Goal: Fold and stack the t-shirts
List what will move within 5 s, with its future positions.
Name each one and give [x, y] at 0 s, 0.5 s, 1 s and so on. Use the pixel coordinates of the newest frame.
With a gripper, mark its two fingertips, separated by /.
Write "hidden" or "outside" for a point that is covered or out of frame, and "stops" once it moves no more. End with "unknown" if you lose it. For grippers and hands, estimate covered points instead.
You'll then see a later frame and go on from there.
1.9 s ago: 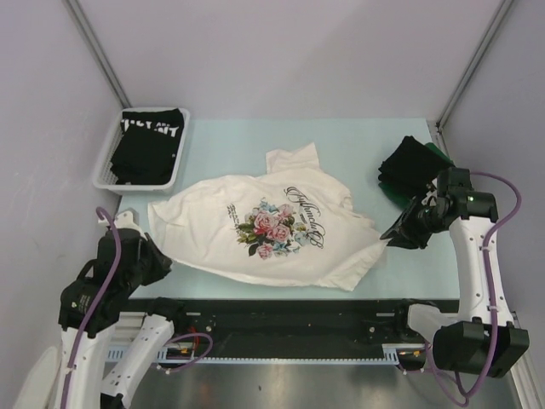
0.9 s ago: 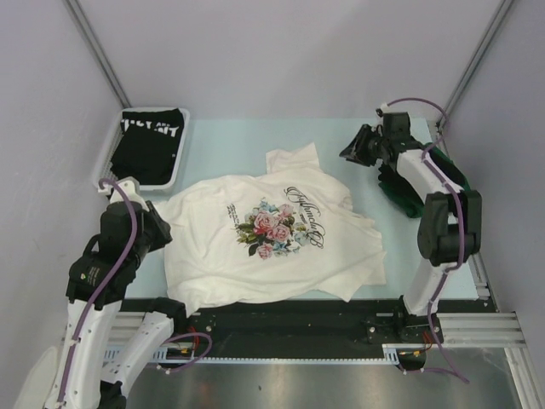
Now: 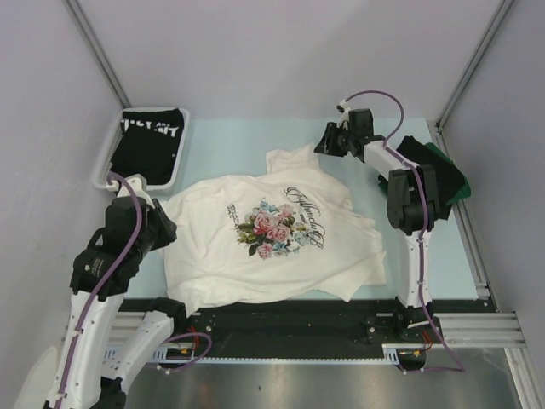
white floral t-shirt: [271, 233] [271, 233] [271, 233] [271, 233] [275, 229] [289, 220] [299, 211] stops
robot's left gripper: [168, 226]/[175, 224] [167, 226]/[176, 223] [165, 230]/[174, 227] [164, 232]/[174, 229] [164, 235]/[173, 232] [163, 238]/[172, 235] [163, 240]/[172, 237] [165, 243]/[175, 240] [163, 241]/[173, 237] [163, 232]/[174, 229] [168, 233]/[181, 229]
robot's right gripper: [315, 151]/[321, 152] [313, 153]/[319, 153] [312, 153]/[319, 153] [313, 154]/[313, 154] [322, 138]/[322, 138] [353, 123]/[353, 123] [368, 116]/[368, 116] [368, 115]/[374, 116] [344, 106]/[368, 112] [331, 202]/[362, 203] [351, 241]/[382, 250]

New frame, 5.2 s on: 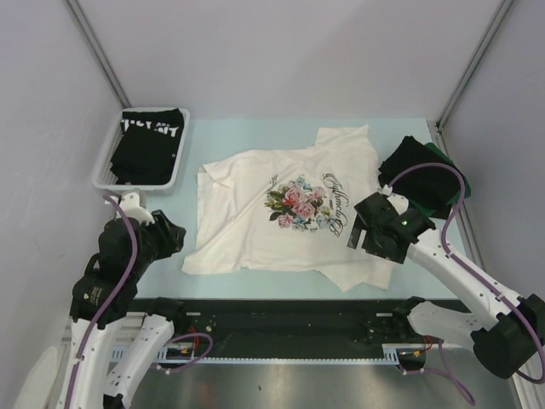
robot's left gripper: [171, 232]/[184, 228] [175, 226]/[188, 223] [174, 226]/[187, 224] [174, 226]/[187, 224] [175, 224]/[189, 223] stops
robot's right gripper: [356, 246]/[386, 256] [367, 256]/[396, 267] [377, 255]/[401, 267] [377, 259]/[399, 272] [383, 257]/[402, 271] [387, 260]/[394, 265] [391, 261]/[391, 261] [393, 259]/[400, 265] [395, 257]/[402, 262] [395, 256]/[400, 259] [396, 256]/[396, 256]

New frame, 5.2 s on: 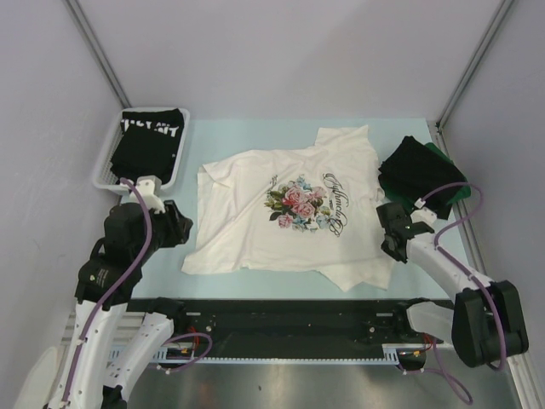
robot's left gripper: [178, 221]/[191, 220] [183, 233]/[196, 230] [192, 249]/[203, 243] [189, 252]/[201, 244] [190, 261]/[201, 252] [186, 265]/[197, 256] [180, 273]/[191, 263] [181, 272]/[190, 264] [183, 272]/[189, 267] [184, 271]/[191, 265] [190, 264]/[190, 264]
robot's right gripper: [396, 253]/[396, 253] [399, 243]/[399, 243] [400, 225]/[400, 225] [400, 225]/[400, 225] [403, 226]/[403, 226] stops

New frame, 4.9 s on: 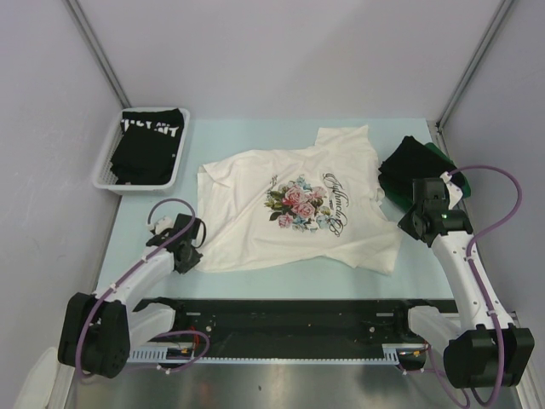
white floral t-shirt: [300, 205] [300, 205] [301, 201] [301, 196] [301, 193] [301, 191] stops
robot's left gripper: [189, 265]/[191, 264] [190, 264]/[190, 264] [185, 240]/[185, 240] [183, 228]/[183, 228] [190, 209]/[190, 209] [192, 198]/[192, 198] [193, 197]/[193, 197] [188, 195]/[188, 195] [191, 192]/[191, 192] [190, 191]/[195, 189] [191, 203]/[197, 201]
robot's right gripper: [407, 228]/[407, 228] [408, 227]/[408, 227] [412, 225]/[412, 225] [415, 216]/[415, 216] [407, 204]/[407, 204] [405, 186]/[405, 186] [392, 168]/[392, 168] [387, 164]/[387, 164] [386, 163]/[386, 163] [386, 157]/[391, 159] [391, 149]/[397, 151]

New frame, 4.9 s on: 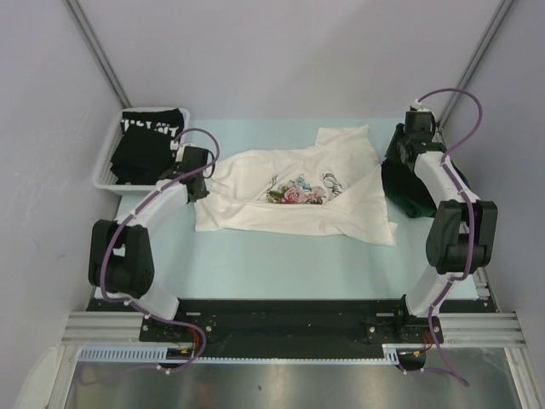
white floral t-shirt: [301, 188] [301, 188] [301, 188] [301, 188] [301, 188] [301, 188] [300, 189] [295, 194] [285, 198] [278, 201] [275, 202]
robot's left gripper: [190, 195]/[196, 194] [202, 229]/[209, 226] [198, 217]/[207, 213] [193, 223]/[208, 218] [194, 226]/[209, 221] [202, 223]/[207, 221] [203, 224]/[203, 224] [192, 235]/[192, 235] [176, 242]/[176, 242] [168, 244]/[168, 244] [167, 244]/[168, 243]
robot's right gripper: [389, 153]/[395, 155] [393, 146]/[399, 149] [392, 148]/[399, 151] [392, 149]/[400, 152] [397, 149]/[404, 152] [398, 149]/[406, 152] [398, 149]/[406, 152] [399, 149]/[406, 152] [399, 153]/[407, 156] stops

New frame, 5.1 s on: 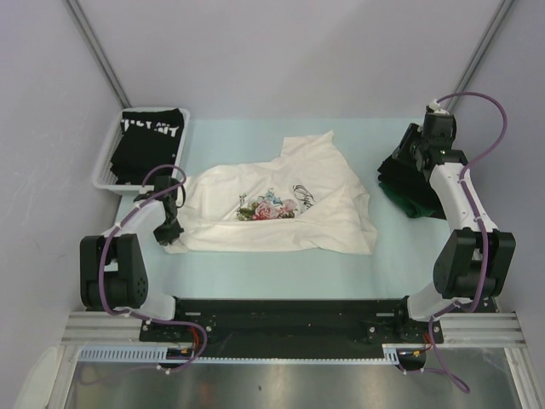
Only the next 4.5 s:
robot's left gripper: [166, 244]/[168, 243] [153, 241]/[166, 236] [156, 230]/[169, 224] [168, 215]/[181, 209] [180, 211]/[192, 205] [183, 212]/[195, 206] stops
robot's right gripper: [395, 153]/[402, 156] [386, 158]/[394, 161] [375, 160]/[382, 162] [354, 150]/[365, 153] [340, 165]/[351, 167] [345, 175]/[356, 177] [339, 183]/[349, 185] [338, 185]/[347, 186] [338, 186]/[345, 187] [340, 185]/[340, 185]

